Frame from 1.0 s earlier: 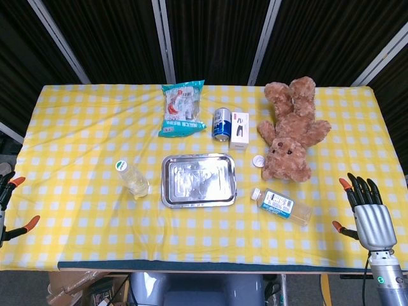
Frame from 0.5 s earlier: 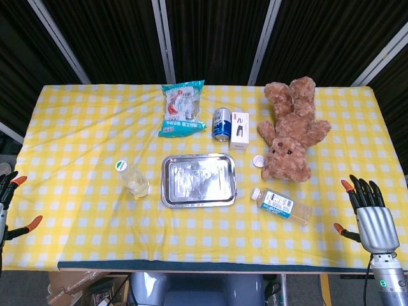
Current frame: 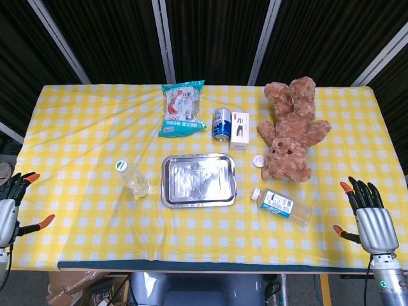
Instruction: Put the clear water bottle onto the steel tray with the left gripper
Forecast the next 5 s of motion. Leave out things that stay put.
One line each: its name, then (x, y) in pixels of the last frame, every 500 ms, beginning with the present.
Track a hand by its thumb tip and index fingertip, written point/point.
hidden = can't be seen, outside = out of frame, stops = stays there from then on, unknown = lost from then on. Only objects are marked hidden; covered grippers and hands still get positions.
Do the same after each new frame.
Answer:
clear water bottle with green-and-white cap: (133, 180) (133, 180) (133, 180) (134, 180) (135, 180) (136, 178) (145, 174) (138, 168) (130, 175) (132, 171) (120, 172)
left robot hand: (54, 215)/(40, 175) (103, 207)/(94, 169) (129, 201)/(119, 166) (140, 192)/(134, 166) (143, 187)/(140, 168) (145, 184)/(142, 166) (155, 183)/(154, 163) (150, 178)/(150, 154) (139, 182)/(137, 162) (143, 181)/(143, 158) (131, 180)/(130, 159)

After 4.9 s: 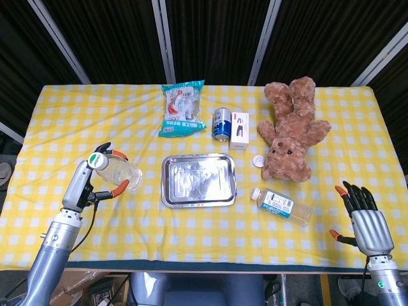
clear water bottle with green-and-white cap: (117, 171) (133, 173) (164, 177) (97, 166) (97, 167) (163, 172) (175, 166) (181, 169) (185, 171) (186, 177) (185, 176)
left robot hand: (129, 180)/(127, 159) (142, 180)/(141, 161) (175, 186)/(174, 164) (108, 172)/(105, 152) (108, 174)/(106, 154) (172, 180)/(167, 160) (184, 172)/(177, 154) (190, 174)/(184, 156) (193, 176)/(188, 157) (194, 185)/(190, 164) (182, 194)/(178, 157)

